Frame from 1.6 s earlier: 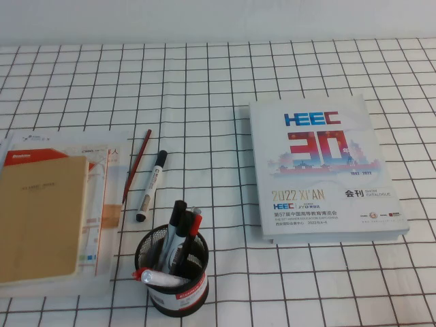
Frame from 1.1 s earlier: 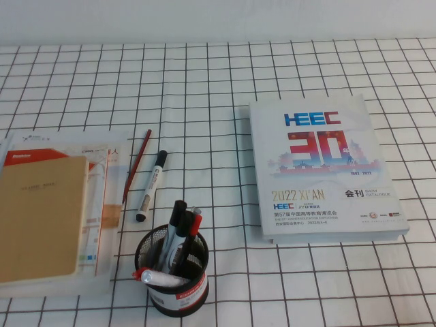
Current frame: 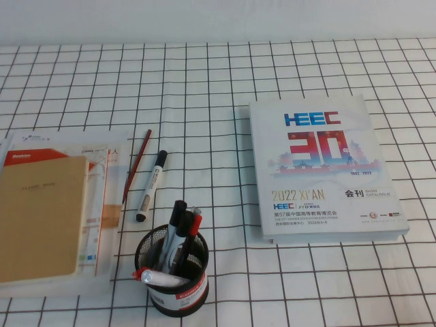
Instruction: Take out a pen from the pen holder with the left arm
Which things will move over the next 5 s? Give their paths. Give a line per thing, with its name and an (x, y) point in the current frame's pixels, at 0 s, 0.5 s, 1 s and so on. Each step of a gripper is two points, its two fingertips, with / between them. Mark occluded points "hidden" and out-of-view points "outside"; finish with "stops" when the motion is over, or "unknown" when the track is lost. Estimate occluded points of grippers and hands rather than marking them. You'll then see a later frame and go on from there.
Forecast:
black robot gripper: outside outside outside outside (3, 258)/(10, 313) (64, 218)/(58, 271) (117, 195)/(106, 244) (166, 178)/(151, 225) (184, 198)/(161, 233) (187, 203)/(161, 237) (187, 203)/(162, 237)

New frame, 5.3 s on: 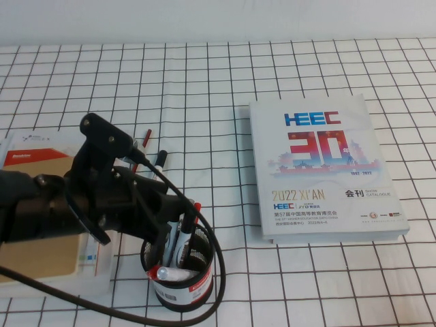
white marker with black cap: (171, 238) (171, 238) (169, 227) (163, 209) (154, 193) (146, 176) (141, 172) (139, 177) (137, 182) stops
black robot gripper: (187, 203)/(163, 236) (190, 205)/(166, 239) (187, 184)/(166, 215) (185, 158)/(165, 183) (184, 140)/(164, 160) (183, 121)/(164, 136) (183, 116)/(163, 129) (183, 120)/(163, 133) (184, 123)/(163, 136) (143, 72)/(99, 90) (52, 155)/(40, 230)

